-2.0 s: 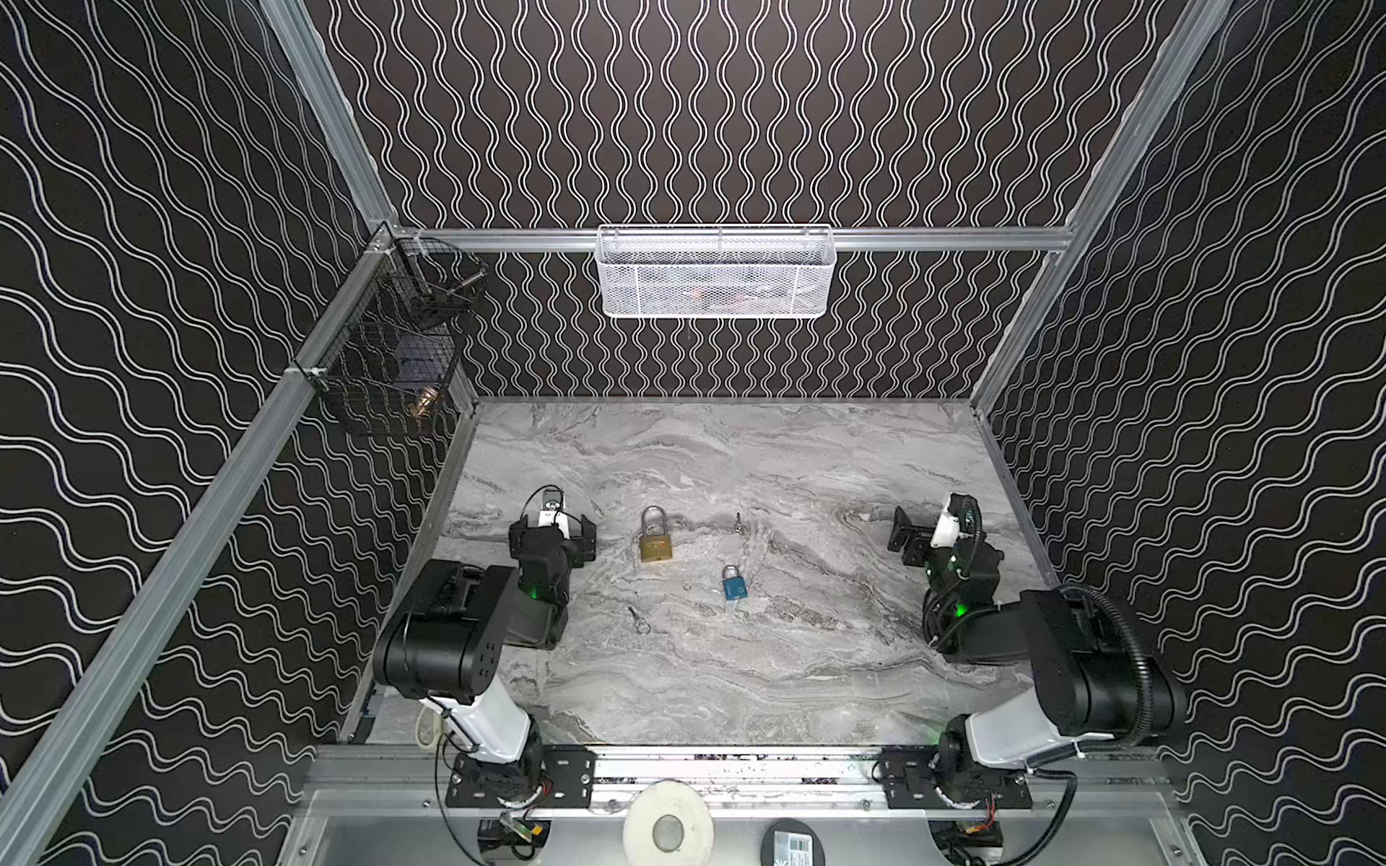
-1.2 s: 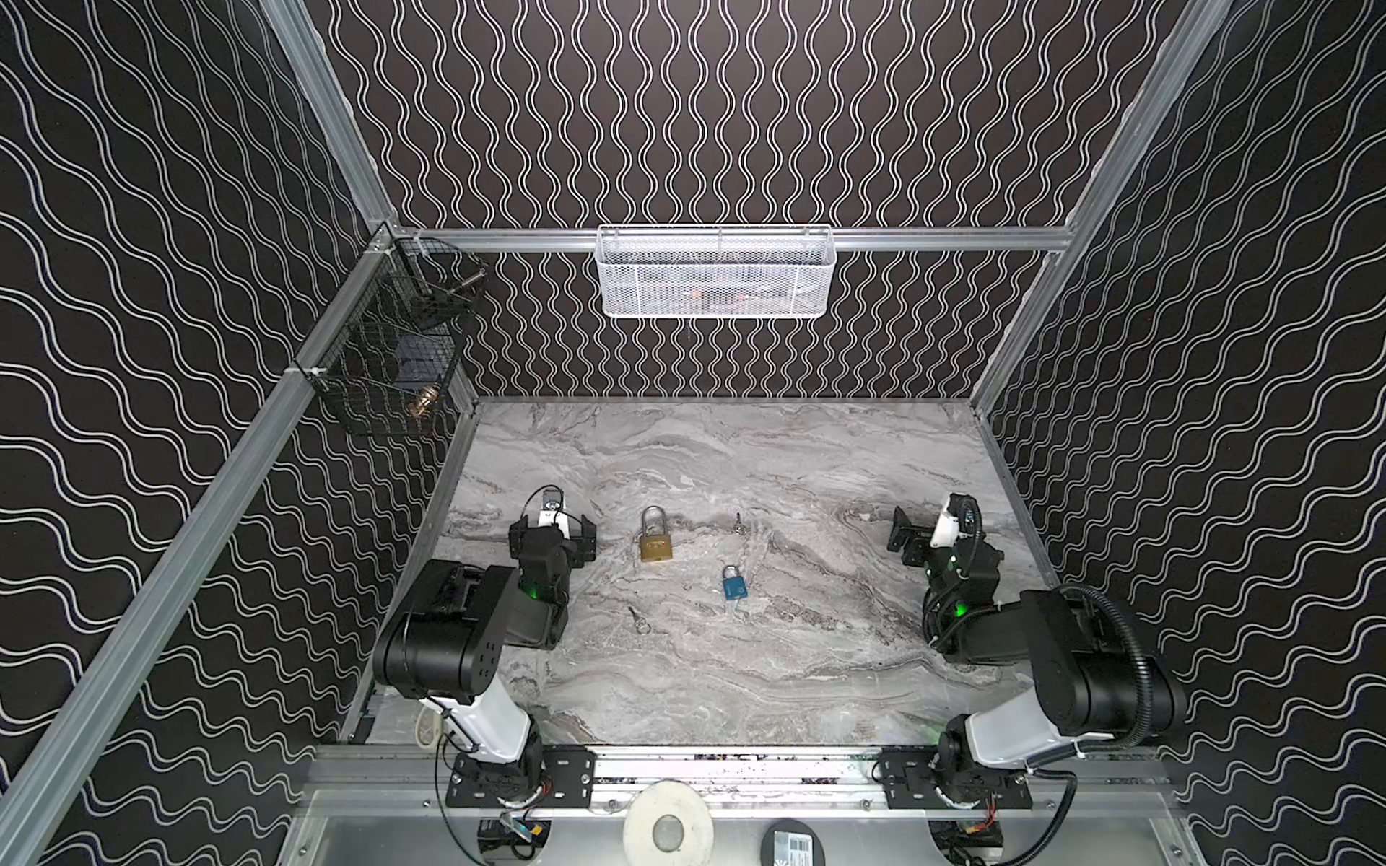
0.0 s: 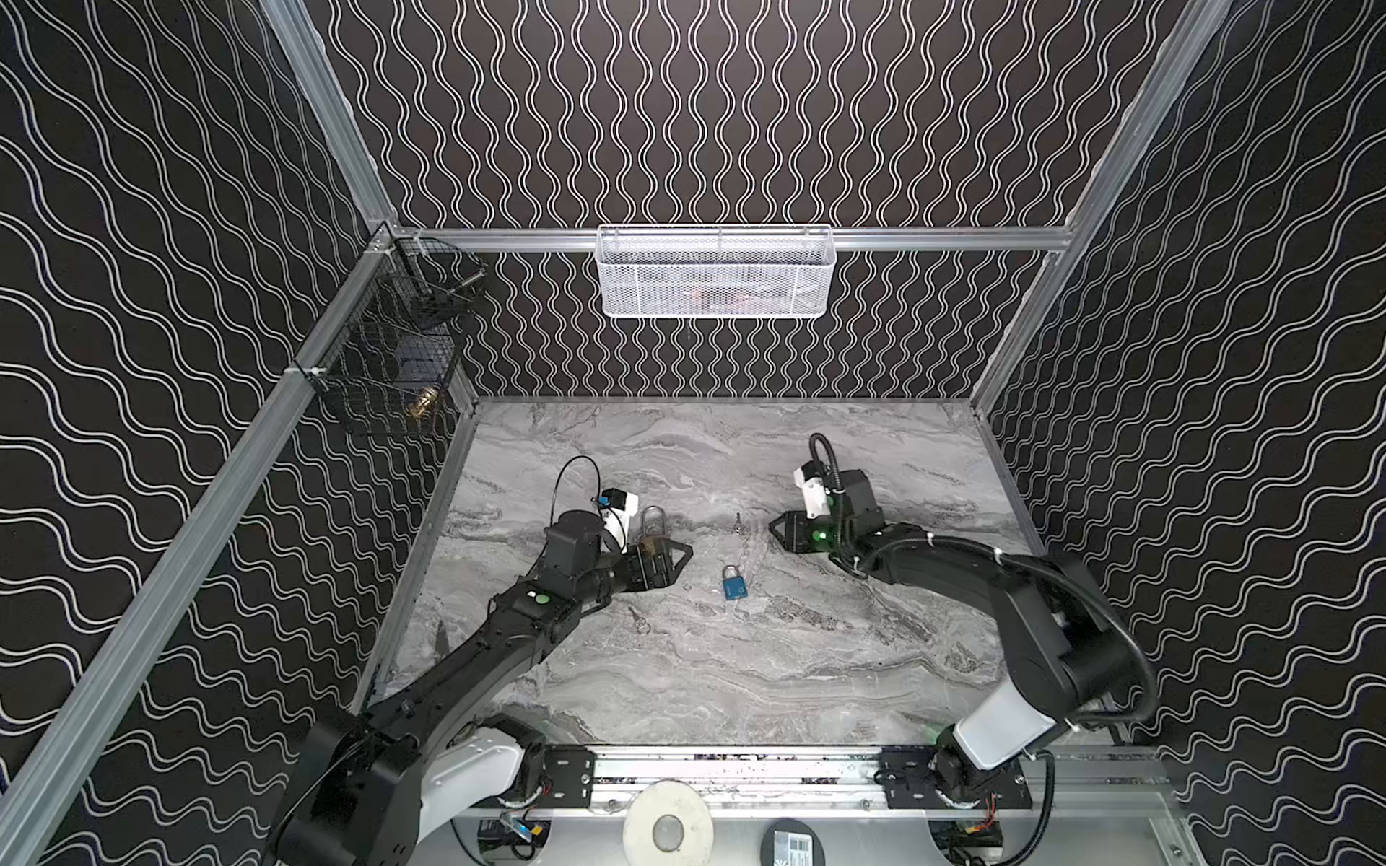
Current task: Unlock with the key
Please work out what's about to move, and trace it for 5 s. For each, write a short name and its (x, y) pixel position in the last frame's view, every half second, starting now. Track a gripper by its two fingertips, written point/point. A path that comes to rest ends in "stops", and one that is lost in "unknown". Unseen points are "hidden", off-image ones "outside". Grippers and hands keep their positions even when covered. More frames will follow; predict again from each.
left gripper: (667, 541)/(693, 550) (667, 537)/(689, 546) (663, 539)/(684, 550) (667, 537)/(689, 548) (680, 528)/(706, 533) (706, 521)/(725, 529) (733, 515)/(744, 526) (745, 515)/(749, 522) (745, 517)/(749, 522) (739, 513)/(743, 518) (730, 502)/(734, 509)
right gripper: (769, 526)/(782, 541) (738, 530)/(749, 543) (741, 526)/(747, 537) (741, 526)/(745, 533) (745, 515)/(749, 522) (748, 519)/(753, 527) (750, 522)/(756, 532) (751, 524)/(760, 539) (756, 526)/(768, 551) (760, 532)/(776, 561) (769, 545)/(790, 577)

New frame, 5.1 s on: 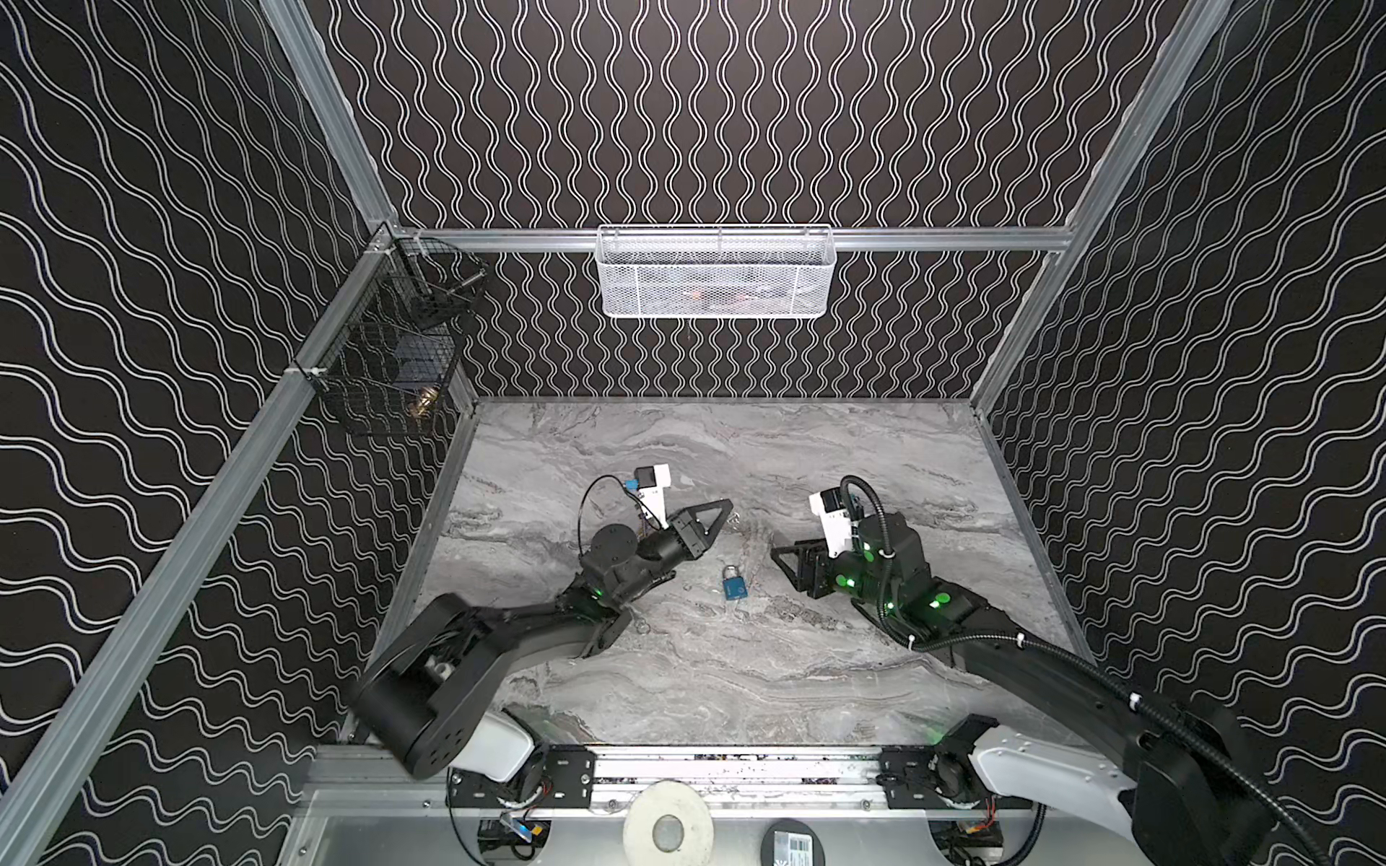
small silver key: (734, 511) (739, 531) (748, 538) (749, 537) (746, 533) (745, 533) (751, 532) (783, 541) (827, 563) (835, 578) (823, 587)
left gripper: (728, 500)/(732, 507) (733, 522)/(737, 528) (743, 529)/(745, 536) (747, 528)/(749, 535) (742, 521)/(744, 535) (741, 517)/(742, 535) (723, 508)/(732, 526) (712, 508)/(721, 534) (731, 533)/(728, 564) (743, 556)/(751, 577) (719, 584)/(757, 582)
right gripper: (771, 548)/(793, 580) (758, 545)/(768, 559) (751, 544)/(754, 553) (747, 543)/(747, 548) (743, 542)/(745, 546) (743, 540)/(745, 544) (749, 539)/(751, 544) (782, 549)/(784, 556) (827, 572)/(829, 578) (835, 587)/(837, 593) (823, 595)/(825, 602)

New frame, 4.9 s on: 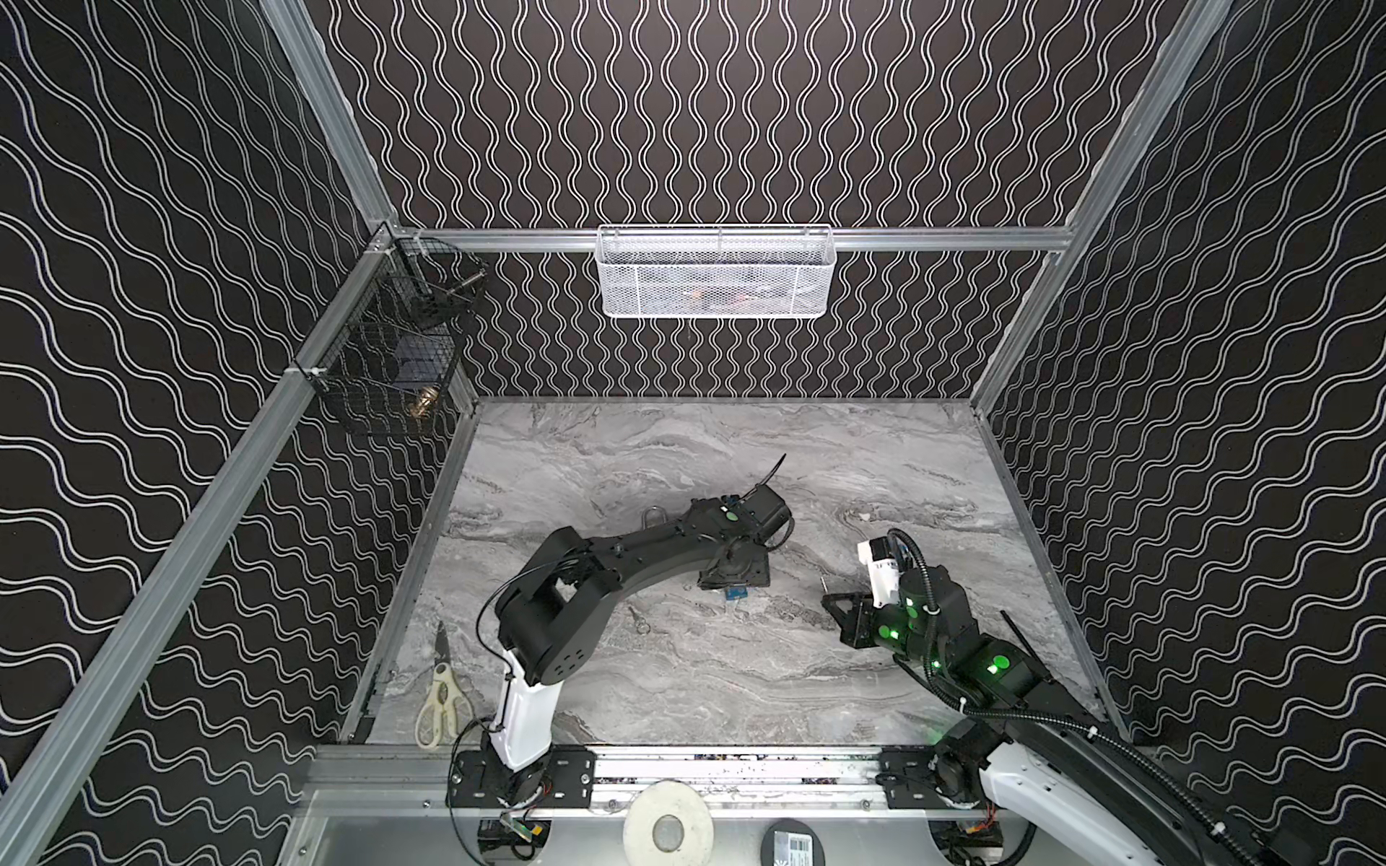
small silver key: (823, 587) (823, 587) (823, 587) (823, 587) (823, 587) (820, 588) (813, 585) (795, 585) (777, 577) (770, 574) (764, 573)
blue padlock: (734, 582) (734, 582) hidden hidden hidden hidden hidden hidden hidden hidden (754, 552)
left gripper: (719, 582)/(758, 580) (717, 591)/(754, 587) (717, 595)/(746, 592) (719, 595)/(745, 593) (717, 595)/(743, 593) (719, 595)/(744, 591) (728, 569)/(747, 569) (739, 544)/(747, 559) (755, 545)/(758, 564) stops
right gripper: (823, 595)/(825, 602) (823, 595)/(825, 602) (821, 595)/(823, 602) (821, 595)/(823, 602) (821, 595)/(823, 602) (820, 598)/(822, 605) (813, 593)/(815, 600) (795, 592)/(798, 598) (777, 586)/(779, 592) (770, 580)/(772, 587) (764, 580)/(766, 586)

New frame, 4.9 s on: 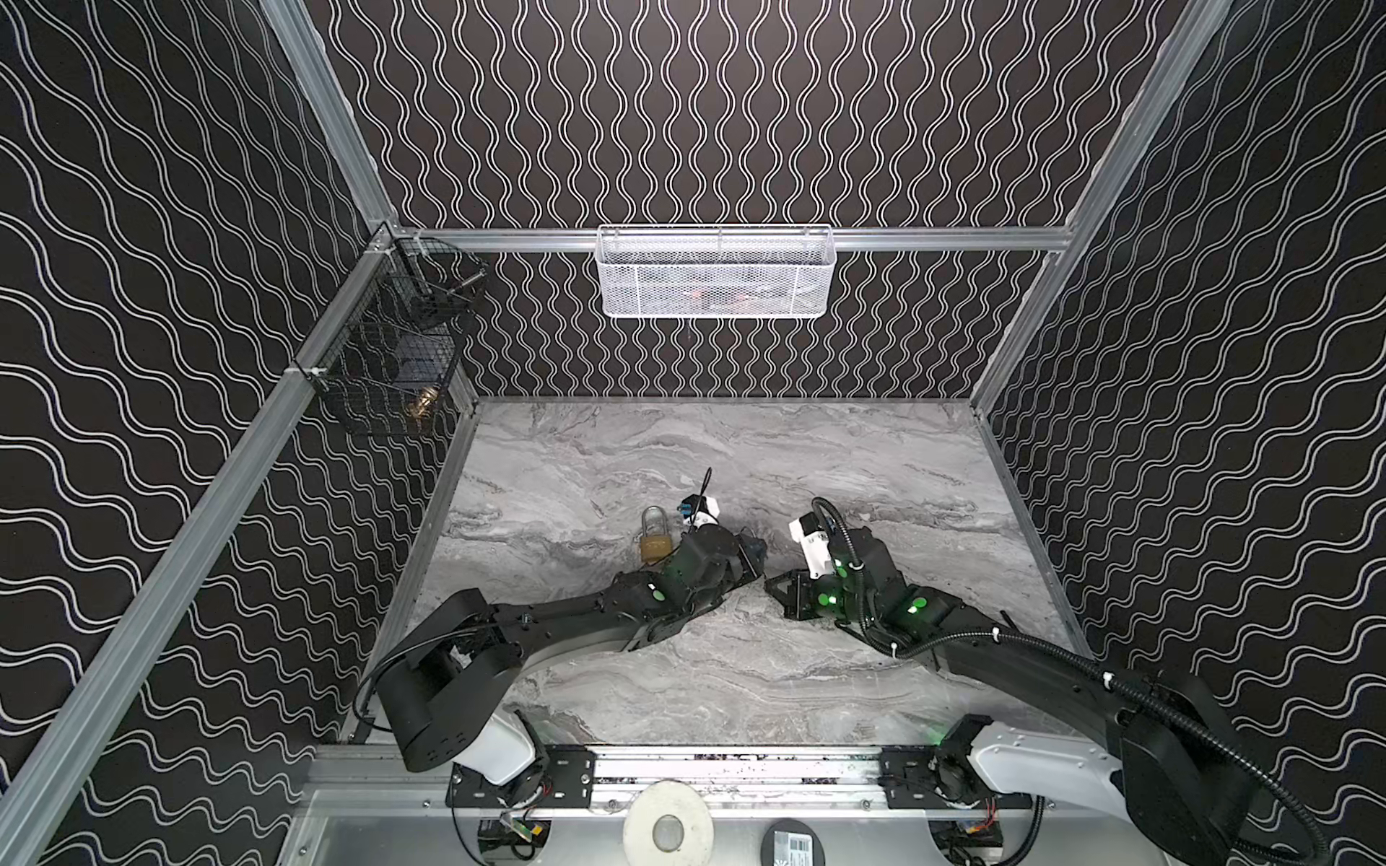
blue padlock: (754, 552) (754, 550) (751, 549) (749, 548) (748, 546) (746, 545) (737, 549) (721, 556) (730, 572) stops
left gripper: (760, 543)/(760, 563) (760, 542)/(760, 561) (758, 541)/(758, 560) (756, 539)/(756, 558) (754, 539)/(757, 557) (753, 538)/(757, 556) (744, 541)/(748, 561) (725, 546)/(730, 565) (732, 561)/(732, 580) stops

